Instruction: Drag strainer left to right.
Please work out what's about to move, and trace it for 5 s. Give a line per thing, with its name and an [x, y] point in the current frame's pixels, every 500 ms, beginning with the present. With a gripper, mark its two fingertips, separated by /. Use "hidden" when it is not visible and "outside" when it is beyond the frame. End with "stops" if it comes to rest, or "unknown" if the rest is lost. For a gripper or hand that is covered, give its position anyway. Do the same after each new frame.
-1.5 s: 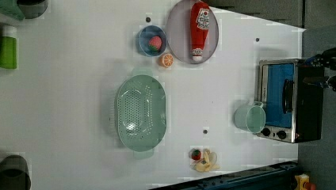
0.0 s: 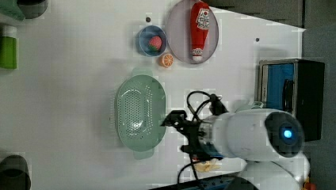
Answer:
green oval strainer: [140, 113] [140, 113] [140, 113] [142, 113] [147, 112] [157, 107] [180, 106] [194, 105] [208, 104] [221, 102] [224, 103]
black robot gripper: [161, 125]/[171, 169] [147, 111]/[155, 143] [139, 100]/[144, 127] [141, 103]/[146, 128] [149, 100]/[153, 124] [166, 94]/[168, 118] [183, 93]/[184, 116] [196, 92]/[198, 114] [209, 92]/[210, 113] [222, 91]/[223, 111] [230, 91]/[234, 112]

